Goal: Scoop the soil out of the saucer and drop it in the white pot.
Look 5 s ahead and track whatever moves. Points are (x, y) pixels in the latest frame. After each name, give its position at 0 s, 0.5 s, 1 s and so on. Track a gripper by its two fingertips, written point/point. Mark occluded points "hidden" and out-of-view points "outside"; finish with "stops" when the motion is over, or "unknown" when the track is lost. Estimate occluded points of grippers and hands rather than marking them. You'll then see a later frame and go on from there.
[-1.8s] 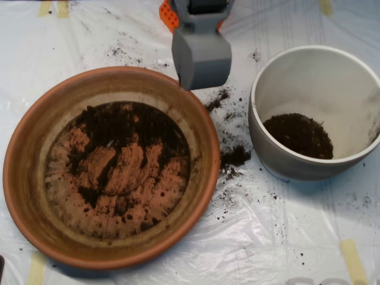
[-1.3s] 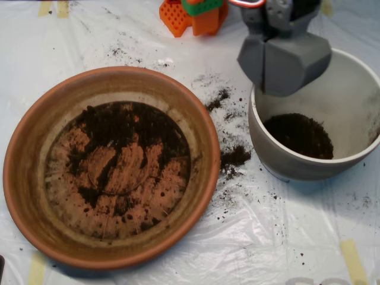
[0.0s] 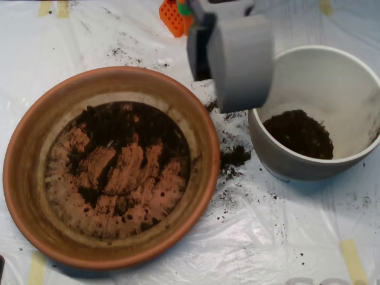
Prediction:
scoop of dark soil: (111, 134) (111, 134) (111, 134) (111, 134) (107, 138) (102, 142) (105, 145) hidden hidden hidden hidden
gripper: (206, 84)/(190, 74) (112, 111)/(127, 79) (109, 130)/(129, 79) (101, 144)/(120, 88) (98, 152)/(113, 95) (88, 161)/(100, 120) (93, 159)/(104, 118) (115, 147)/(119, 120) (113, 146)/(115, 134) (118, 144)/(118, 144) (158, 103)/(158, 103)

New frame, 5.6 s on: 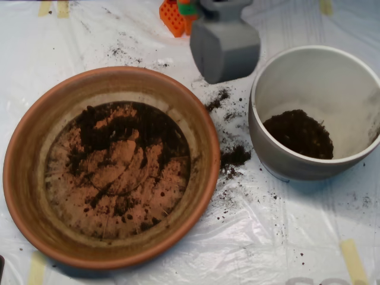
gripper: (242, 77)/(242, 77) (331, 81)/(299, 80) (317, 60)/(269, 64) (252, 30)/(225, 46) (227, 55)/(215, 62) (241, 74)/(241, 74) (248, 85)/(248, 85) (249, 88)/(249, 88) (248, 89)/(247, 89) (234, 93)/(234, 93) (238, 92)/(238, 92)

